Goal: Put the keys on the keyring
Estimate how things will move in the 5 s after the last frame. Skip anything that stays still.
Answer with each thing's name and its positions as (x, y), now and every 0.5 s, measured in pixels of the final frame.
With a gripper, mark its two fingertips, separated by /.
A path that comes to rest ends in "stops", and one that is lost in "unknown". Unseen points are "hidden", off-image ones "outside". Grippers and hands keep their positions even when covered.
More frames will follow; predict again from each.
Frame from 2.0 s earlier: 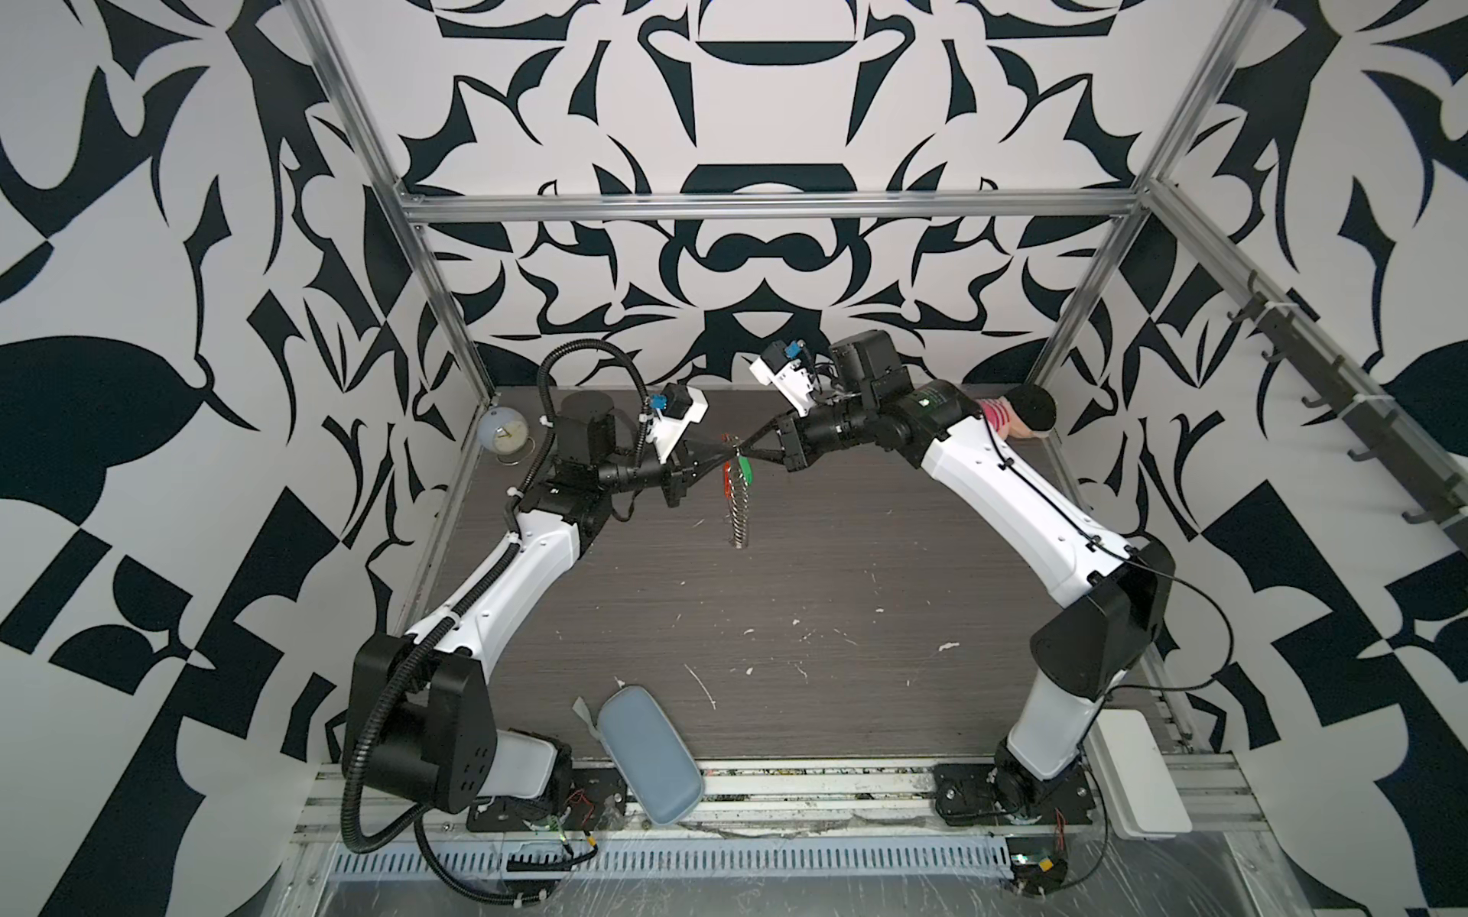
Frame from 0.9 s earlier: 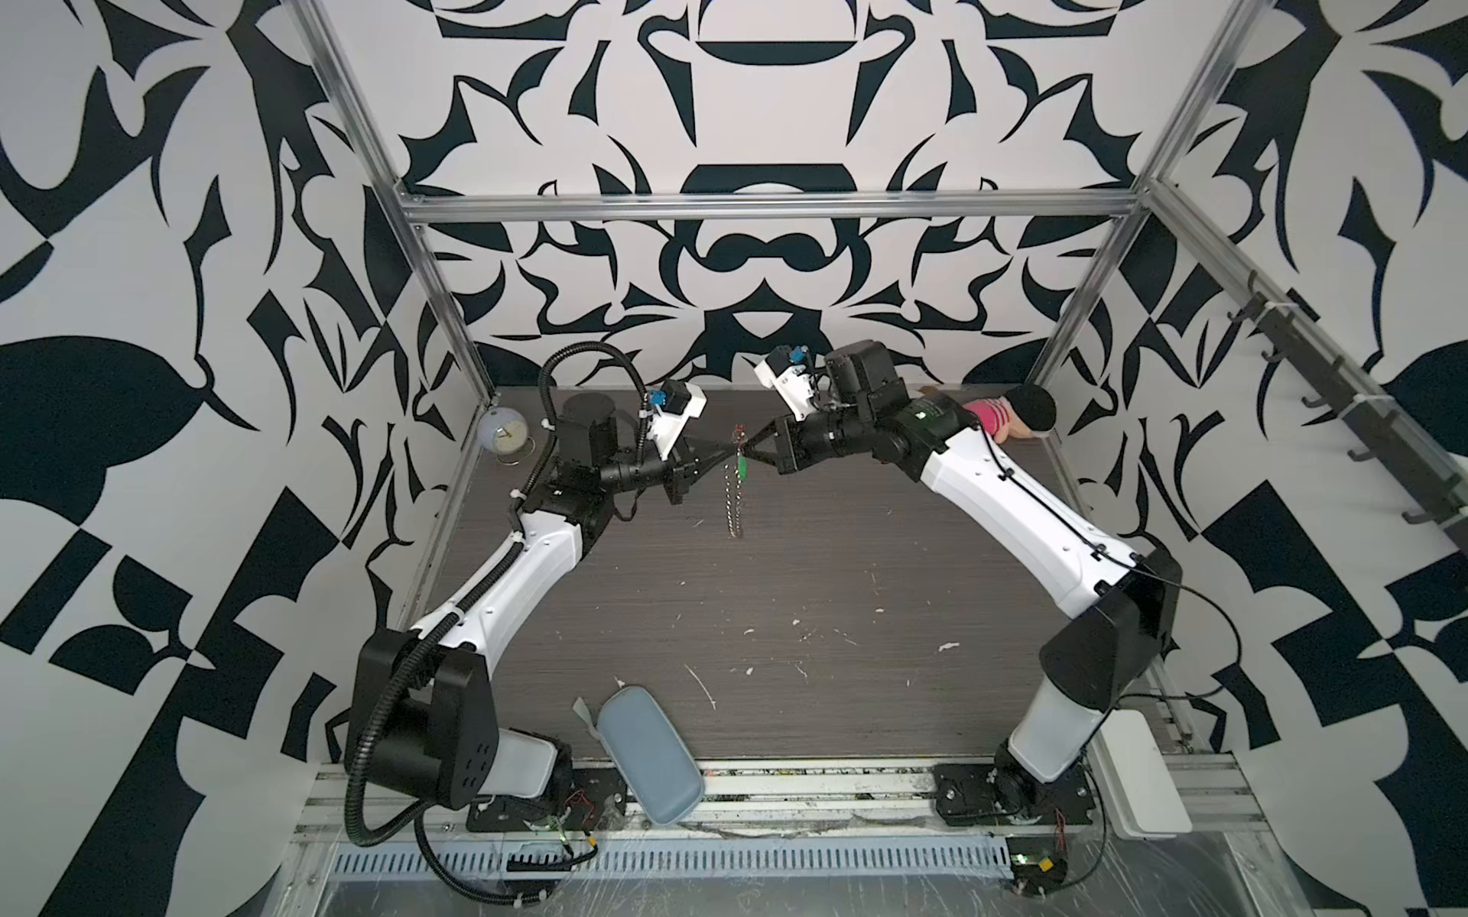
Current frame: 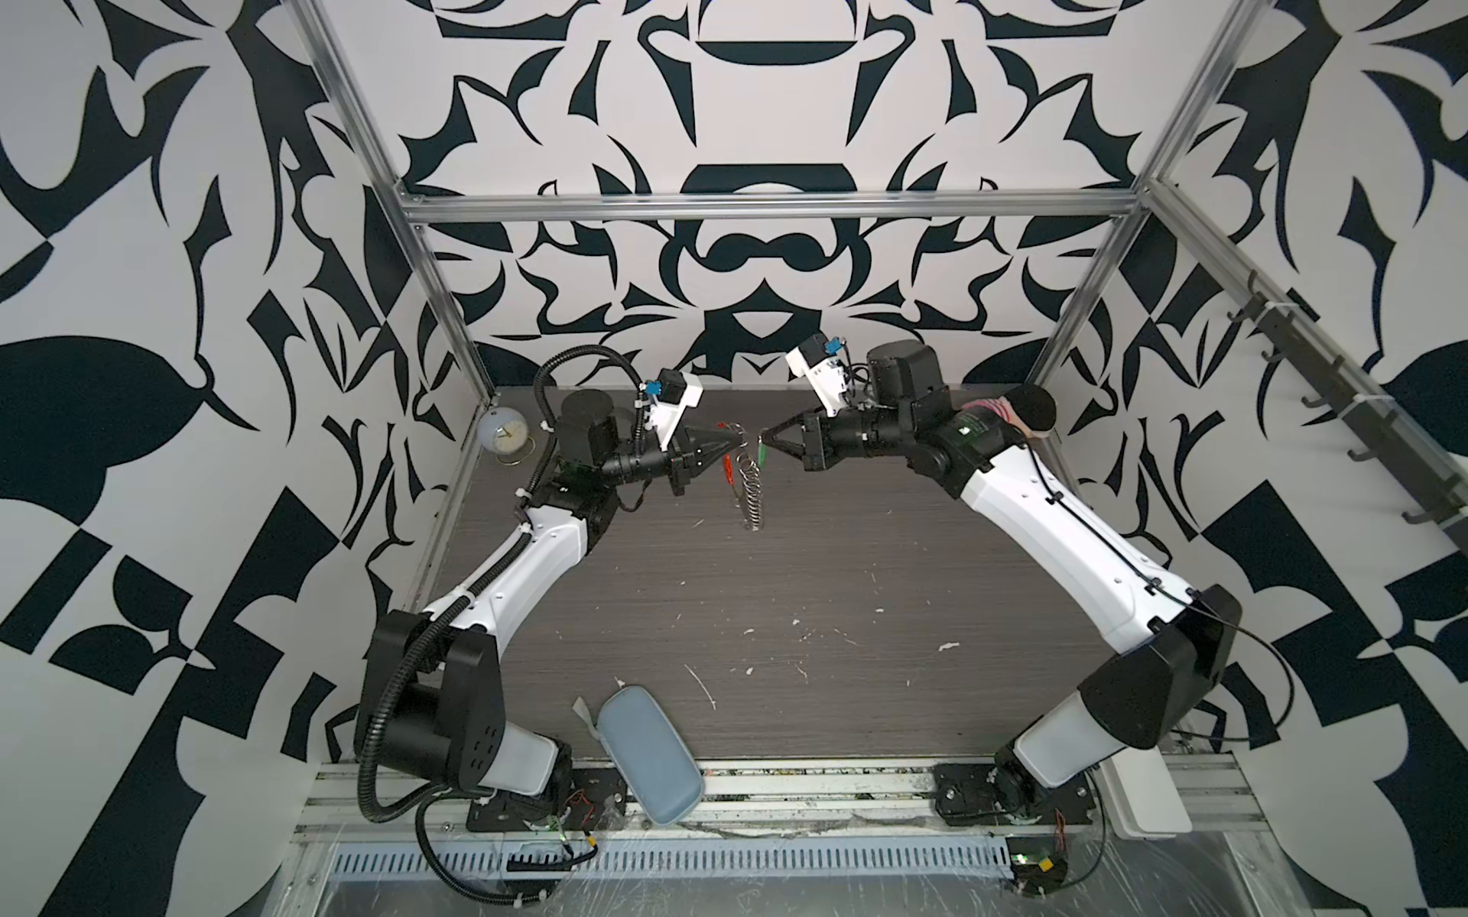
key with green tag: (762, 454) (750, 456) (745, 452) (745, 456) (743, 458) (779, 466) (824, 503) (869, 552) hidden hidden (851, 548)
right gripper: (762, 436)/(762, 440) (745, 438)/(745, 442) (741, 431)/(741, 436) (739, 436)/(739, 440) (743, 438)/(743, 442) (777, 448)/(777, 453) (819, 489)/(821, 494) (860, 547)/(865, 549) (850, 553)/(858, 556) (846, 548)/(857, 551) (842, 500)/(850, 508)

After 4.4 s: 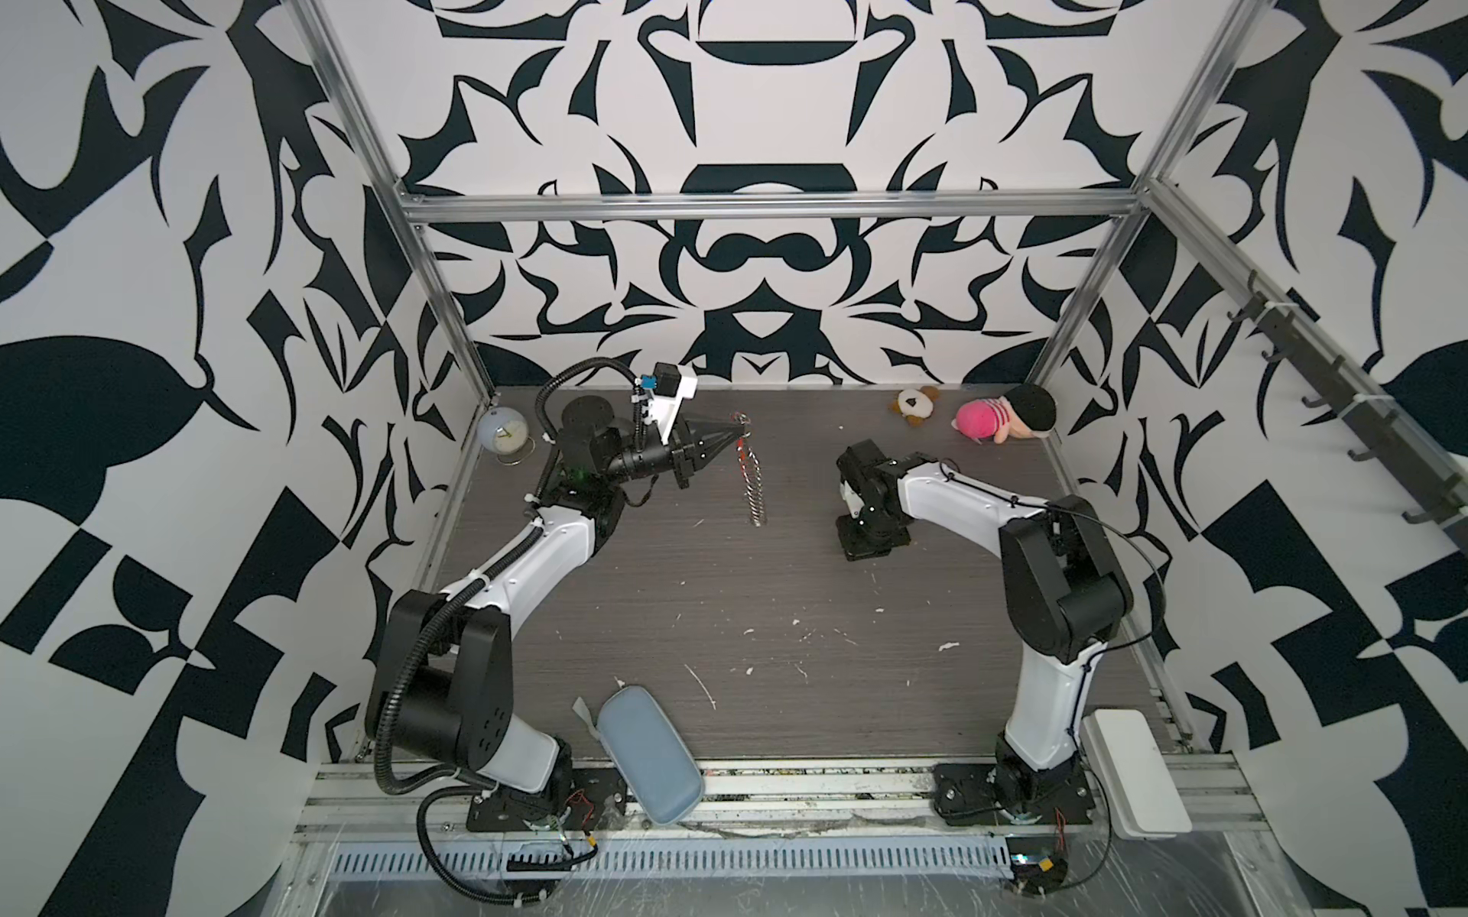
large metal keyring with red grip: (750, 472) (750, 477) (749, 478) (748, 477) (748, 455) (748, 443) (748, 443) (747, 442) (745, 447) (736, 429) (732, 420)
left gripper: (745, 426)/(745, 431) (745, 433)/(745, 438) (748, 433)/(748, 438) (752, 429)/(752, 433) (747, 406)/(747, 410) (743, 392)/(743, 397) (742, 390)/(742, 395) (741, 386)/(742, 391) (741, 383)/(743, 390) (702, 355)/(713, 365) (711, 355)/(720, 362)
right gripper: (846, 557)/(858, 559) (843, 510)/(851, 517) (812, 462)/(817, 471) (762, 415)/(764, 424) (754, 398)/(755, 405) (752, 385)/(752, 391) (760, 376)/(760, 383) (753, 377)/(753, 383) (748, 378)/(748, 385) stops

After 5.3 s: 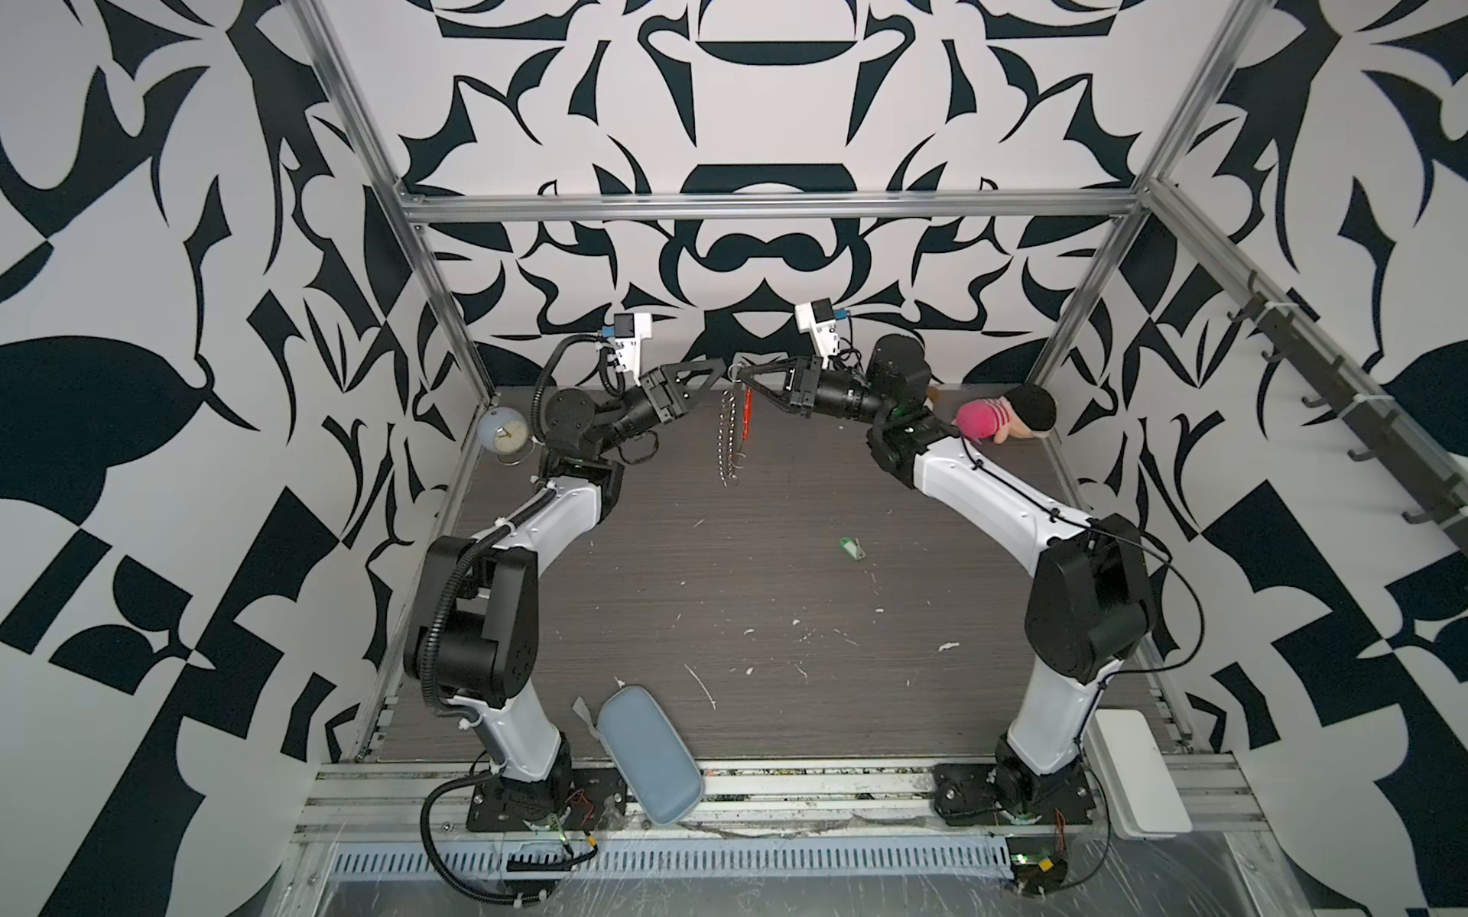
large metal keyring with red grip: (734, 424) (734, 422) (734, 424) (727, 439) (734, 428) (740, 422) (735, 424) (730, 426) (735, 430) (749, 446) (775, 477)
left gripper: (718, 358)/(727, 367) (726, 361)/(729, 373) (725, 362)/(728, 372) (725, 364)/(727, 373) (727, 372)/(729, 381) (729, 372)/(731, 381) (728, 370)/(730, 379) (727, 369)/(729, 378) (731, 374)/(732, 382) (742, 389)/(742, 396) (762, 415)/(762, 422)
right gripper: (741, 369)/(741, 376) (739, 363)/(739, 370) (733, 368)/(733, 375) (730, 386)/(730, 392) (742, 379)/(742, 386) (740, 374)/(740, 381) (733, 372)/(733, 379) (734, 371)/(734, 378) (759, 378)/(759, 385) (797, 414)/(799, 421) (846, 491)/(853, 500)

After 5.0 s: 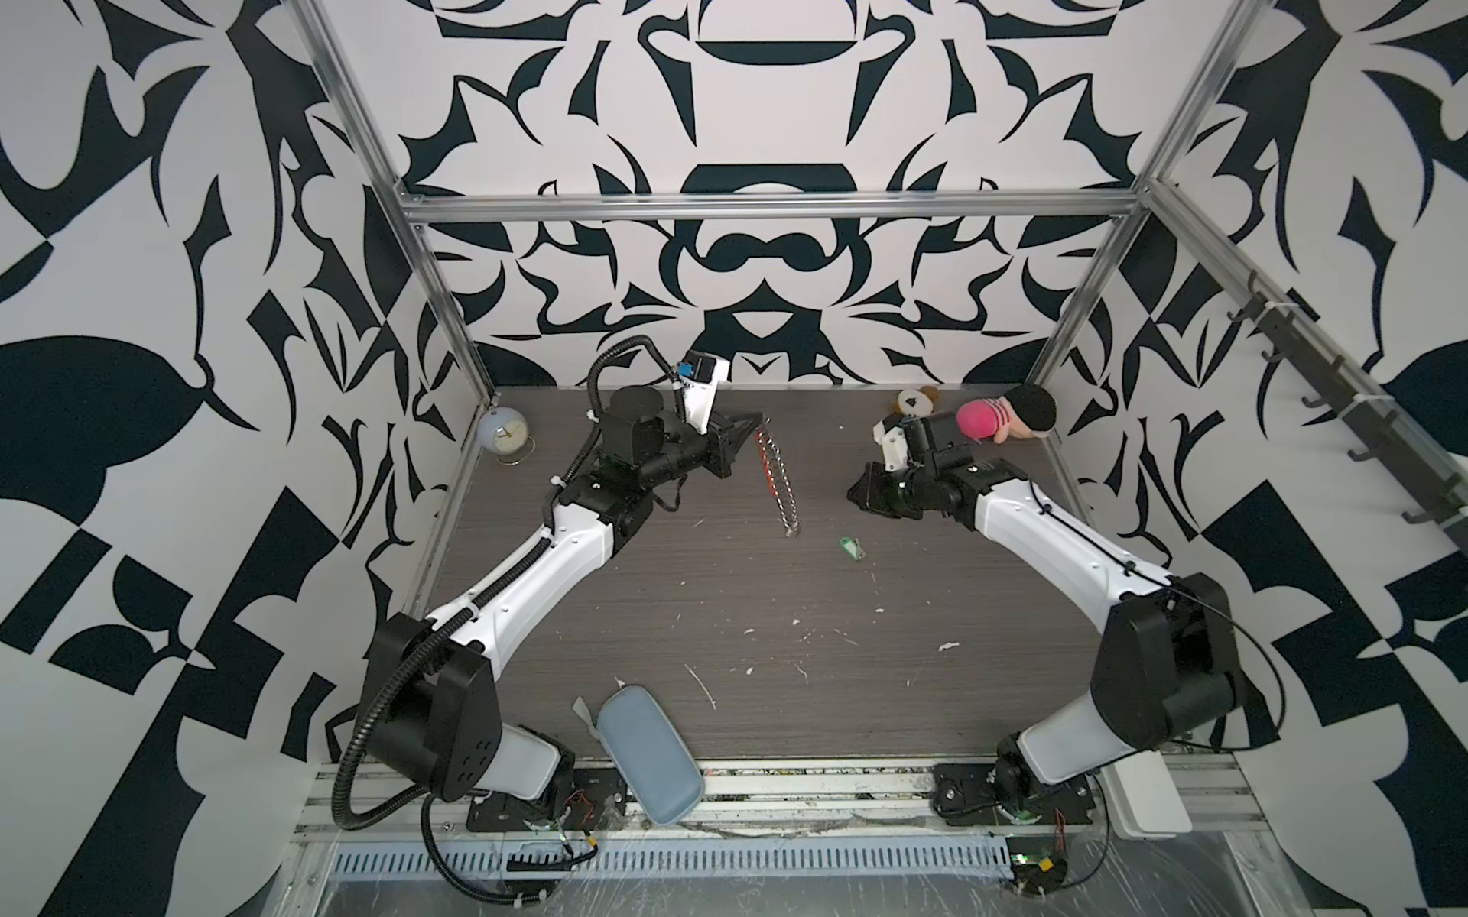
large metal keyring with red grip: (775, 477) (751, 457) (753, 460) (753, 454) (757, 466) (759, 477) (757, 476) (757, 472) (759, 476) (754, 476) (736, 464)
key with green tag: (851, 548) (851, 548) (851, 548) (851, 548) hidden hidden hidden hidden hidden hidden (842, 509)
right gripper: (846, 491)/(853, 500) (846, 514)/(856, 521) (854, 534)/(866, 539) (852, 549)/(864, 555) (847, 556)/(859, 563) (844, 557)/(855, 564) (841, 557)/(852, 563) (842, 558)/(851, 562) (846, 559)/(851, 562) (848, 559)/(852, 562) (843, 521)/(845, 526)

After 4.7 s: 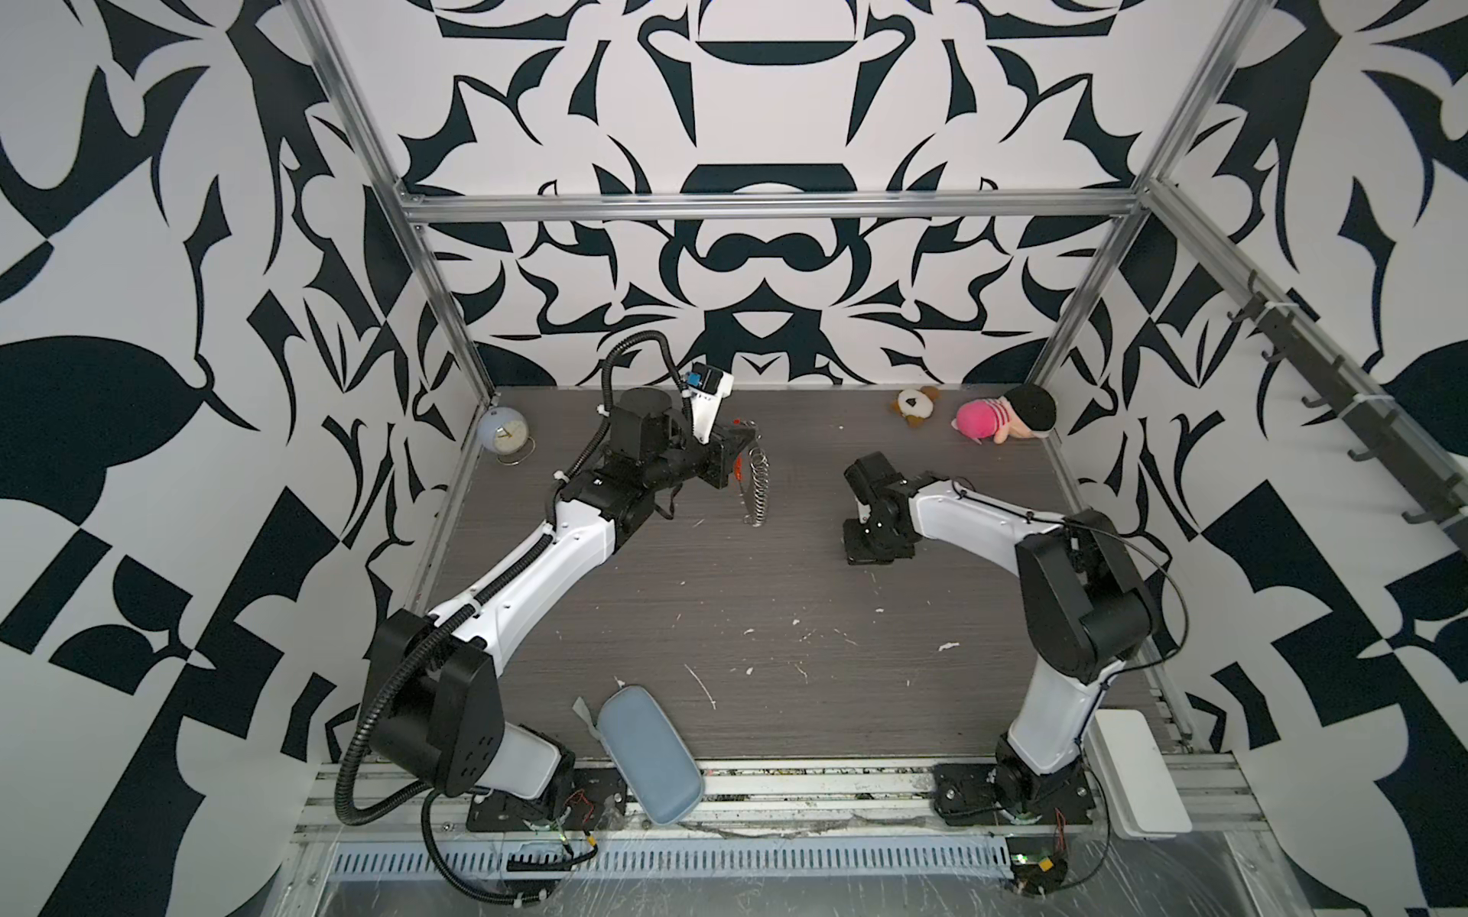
large metal keyring with red grip: (750, 475) (727, 456) (782, 479) (764, 465) (755, 463) (759, 470) (768, 468) (757, 470) (763, 464) (760, 452) (763, 466)
key with green tag: hidden (842, 509) (801, 463) (794, 447) (776, 445) (766, 438) (762, 436) (764, 442) (771, 429) (793, 432) hidden
right gripper: (849, 559)/(853, 562) (840, 495)/(840, 502) (805, 452)/(805, 456) (798, 433)/(798, 438) (777, 431)/(777, 436) (771, 422)/(771, 426) (766, 417)/(766, 422) (768, 426)/(768, 431) (776, 419)/(776, 425) (794, 436)/(796, 441) (814, 479)/(817, 483)

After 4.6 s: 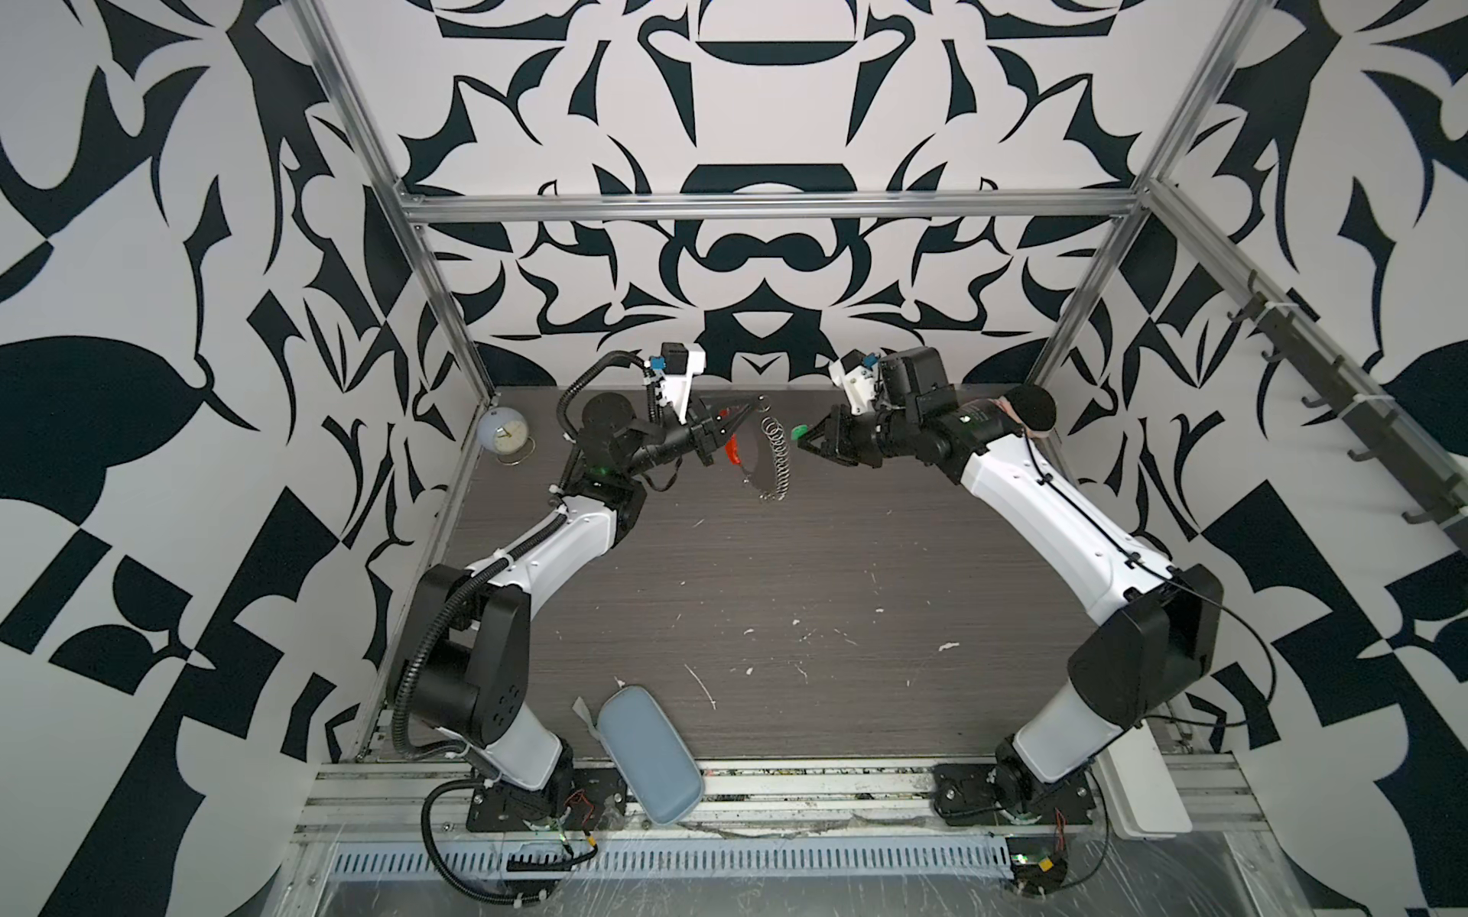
large metal keyring with red grip: (759, 449) (764, 470) (768, 492) (770, 502) (768, 497) (765, 498) (767, 500) (768, 497) (768, 489) stops
key with green tag: (798, 433) hidden hidden hidden (858, 550) (858, 550) (858, 550) (853, 537) (840, 503) (816, 469) (786, 463)
left gripper: (757, 401)/(759, 406) (760, 421)/(761, 426) (762, 440)/(763, 446) (764, 452)/(764, 458) (764, 452)/(764, 458) (765, 452)/(765, 458) (765, 452)/(765, 458) (765, 449)/(765, 456) (768, 442)/(768, 448) (773, 431)/(773, 435) (775, 429)/(775, 433)
right gripper: (798, 440)/(801, 445) (818, 489)/(822, 492) (837, 537)/(843, 540) (849, 560)/(858, 563) (849, 546)/(865, 550) (843, 550)/(860, 550) (837, 556)/(851, 553) (843, 539)/(849, 541) (847, 496)/(849, 502) (813, 451)/(813, 455) (782, 444)/(782, 449)

